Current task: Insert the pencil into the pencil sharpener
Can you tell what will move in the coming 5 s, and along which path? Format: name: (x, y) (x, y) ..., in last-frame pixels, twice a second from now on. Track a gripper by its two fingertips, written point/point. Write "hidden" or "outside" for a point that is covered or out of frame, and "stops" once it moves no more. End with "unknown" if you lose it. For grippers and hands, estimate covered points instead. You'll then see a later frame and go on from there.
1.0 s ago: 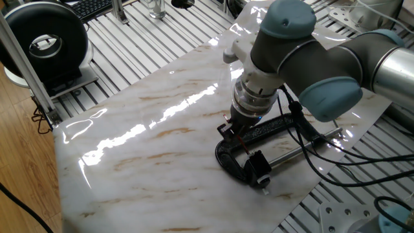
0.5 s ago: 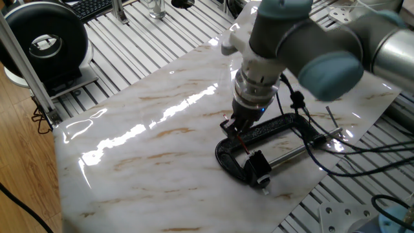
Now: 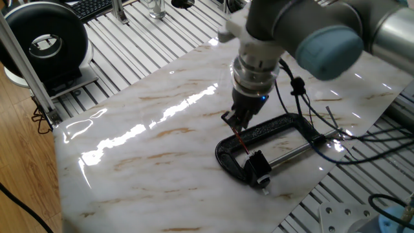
gripper: (239, 129)/(240, 128) (233, 122)/(233, 122) (226, 120)/(226, 120) (246, 115)/(246, 115) (243, 115)/(243, 115) (238, 111)/(238, 111) (227, 99)/(228, 99) (215, 99)/(215, 99) (214, 98)/(214, 98) (212, 97)/(212, 97) (208, 96)/(208, 95)

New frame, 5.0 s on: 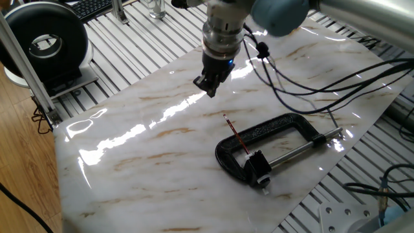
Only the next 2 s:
gripper: (209, 95)/(209, 95) (220, 90)/(221, 90) (223, 85)/(223, 85) (222, 76)/(223, 76) (214, 73)/(215, 72)

